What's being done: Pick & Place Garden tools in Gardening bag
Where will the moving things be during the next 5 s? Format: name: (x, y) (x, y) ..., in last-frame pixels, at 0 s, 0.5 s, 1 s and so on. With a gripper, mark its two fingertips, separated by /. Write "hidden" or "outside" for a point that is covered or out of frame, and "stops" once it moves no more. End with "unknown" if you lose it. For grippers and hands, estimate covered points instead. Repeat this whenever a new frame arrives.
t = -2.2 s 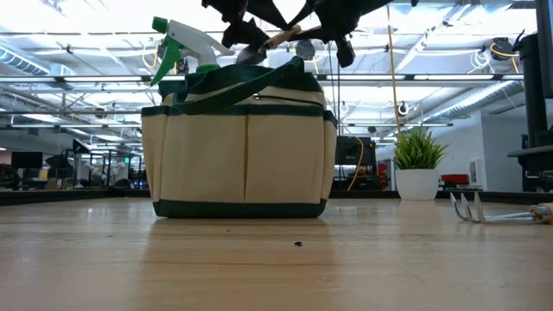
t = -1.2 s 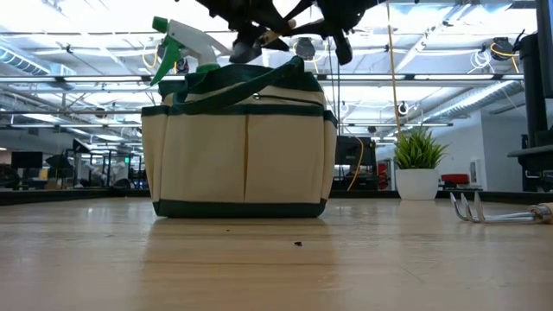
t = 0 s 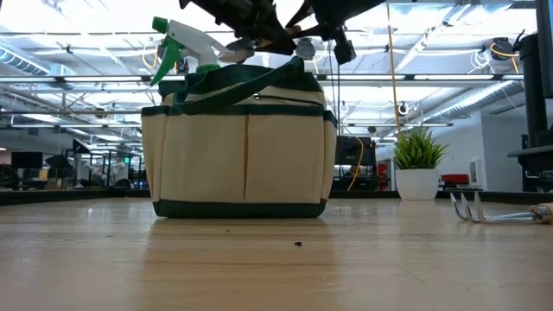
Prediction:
narrow trowel with wooden handle: (258, 45) (258, 46) (255, 49) (251, 53) (259, 45) (269, 34) (272, 25) (275, 16) (278, 9) (279, 10) (282, 21)
robot's left gripper: (289, 56)/(291, 52) (288, 58)/(290, 54) (287, 59)/(289, 55) (282, 66)/(284, 63) (286, 58)/(289, 56) (299, 29)/(301, 26) (309, 5)/(311, 1) outside outside outside (310, 1)/outside
robot's right gripper: (293, 35)/(291, 27) (293, 35)/(291, 27) (295, 35)/(293, 27) (308, 41)/(305, 34) (335, 39)/(337, 33) (325, 1)/(328, 4) outside outside outside outside outside

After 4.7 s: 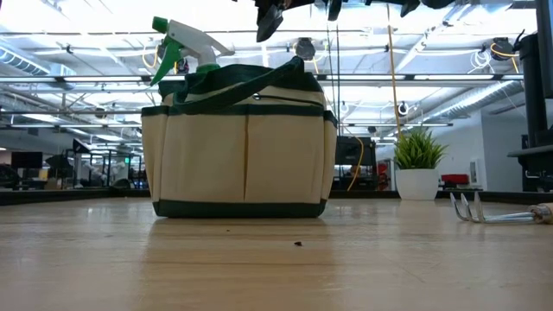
narrow trowel with wooden handle: (279, 10) (284, 29) (289, 45) (294, 33) (287, 30) (274, 58) (266, 82) (263, 86) (262, 89) hidden hidden
robot's left gripper: outside (299, 5)/outside (238, 38)/(250, 26) (217, 78)/(232, 69) (217, 80)/(232, 65) (189, 64)/(197, 39) (164, 57)/(167, 29) (162, 61)/(165, 34) stops
robot's right gripper: outside outside (297, 2)/(298, 6) outside outside (269, 4)/(267, 10) (253, 43)/(254, 48) (259, 49)/(263, 54) (268, 47)/(273, 52) (256, 64)/(261, 69) (255, 66)/(261, 72)

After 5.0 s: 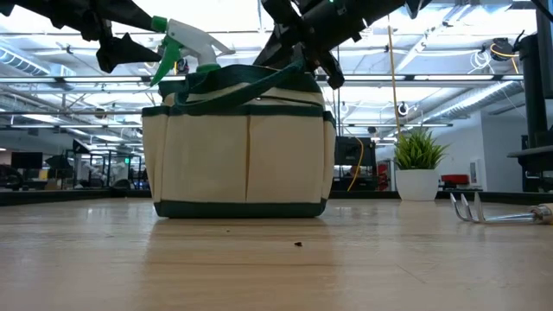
robot's left gripper: (163, 58)/(162, 31) (163, 58)/(162, 31) (163, 57)/(162, 30) (164, 57)/(164, 33) (173, 54)/(184, 34) (195, 77)/(210, 63) (198, 115)/(214, 104) (190, 158)/(210, 147) (182, 177)/(203, 171) (182, 179)/(204, 173) (189, 205)/(212, 200)
robot's right gripper: (255, 66)/(261, 72) (250, 53)/(257, 61) outside outside outside (374, 8)/(374, 8) (402, 10)/(402, 10) (417, 18)/(417, 18) stops

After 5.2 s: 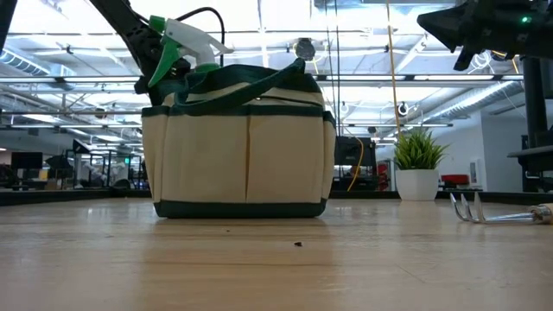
wide trowel with wooden handle: hidden hidden hidden hidden hidden (208, 55) (215, 31) (223, 20) (232, 16) (240, 20) (244, 24)
robot's left gripper: (186, 206)/(209, 202) (182, 206)/(191, 206) (177, 205)/(182, 205) (170, 154)/(175, 154) (196, 87)/(200, 81) (201, 59)/(204, 51) (210, 34)/(213, 25) (215, 26)/(218, 17) (226, 14)/(229, 5) (240, 17)/(242, 8) (240, 18)/(242, 9)
robot's right gripper: (417, 21)/(417, 21) (417, 22)/(417, 22) (417, 21)/(417, 22) (417, 21)/(417, 21) (405, 17)/(405, 17) outside outside outside outside (248, 1)/outside (244, 23)/(244, 9)

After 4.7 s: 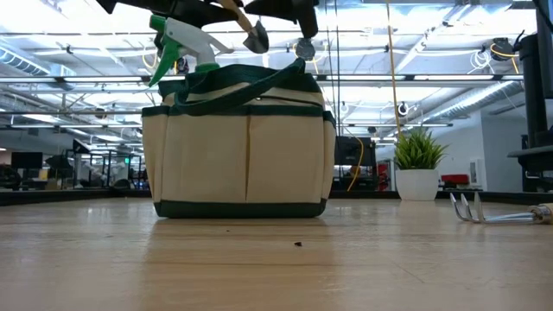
wide trowel with wooden handle: (241, 21) (246, 27) (249, 29) (250, 30) (252, 33) (256, 40) (266, 35) (278, 19) (290, 4) hidden (280, 5)
robot's left gripper: (240, 17)/(242, 8) (245, 23)/(248, 15) (248, 25)/(251, 16) (247, 28)/(250, 19) (248, 31)/(252, 20) (248, 41)/(253, 26) (241, 57)/(245, 43) (219, 56)/(222, 44) (197, 12)/outside outside outside
robot's right gripper: (248, 8)/outside (241, 33)/(241, 19) (242, 38)/(242, 27) (242, 36)/(242, 31) (245, 38)/(245, 33) (249, 47)/(249, 43) (257, 45)/(258, 42) outside outside outside outside

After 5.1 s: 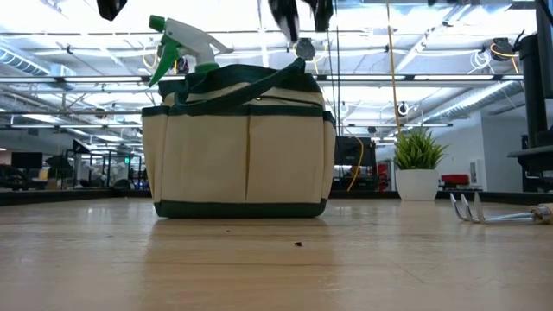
wide trowel with wooden handle: (280, 5) (265, 33) (267, 53) (267, 67) hidden hidden hidden hidden hidden hidden hidden
robot's left gripper: outside (155, 6)/outside (139, 30)/(135, 15) (139, 34)/(135, 19) (139, 34)/(135, 19) (139, 34)/(135, 19) (139, 34)/(135, 19) (139, 35)/(135, 20) (139, 34)/(135, 19) (140, 34)/(137, 18) (143, 37)/(141, 22)
robot's right gripper: outside (248, 22)/(251, 29) (254, 54)/(258, 59) (254, 65)/(259, 70) (256, 73)/(261, 78) (255, 74)/(261, 79) (252, 72)/(260, 79) (266, 12)/(274, 22) (342, 0)/(343, 14) (453, 20)/(450, 44) outside

